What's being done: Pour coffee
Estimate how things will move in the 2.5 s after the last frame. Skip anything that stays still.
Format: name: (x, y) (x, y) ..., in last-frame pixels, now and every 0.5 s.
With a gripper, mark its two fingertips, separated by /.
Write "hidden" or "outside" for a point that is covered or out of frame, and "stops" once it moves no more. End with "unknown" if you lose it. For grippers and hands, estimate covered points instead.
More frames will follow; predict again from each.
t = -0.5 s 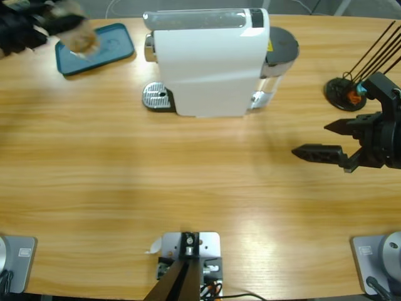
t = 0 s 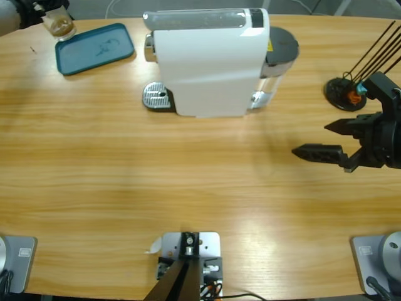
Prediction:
clear glass cup with coffee: (59, 23) (87, 37) (83, 37) (79, 37) stops
left gripper: (48, 11)/(68, 4) (95, 19)/(86, 13) outside outside outside (98, 100)/(76, 74)
right gripper: (291, 151)/(323, 127) (295, 147)/(328, 124) (296, 147)/(329, 123) (297, 146)/(330, 122) (300, 145)/(334, 120) (306, 143)/(339, 118)

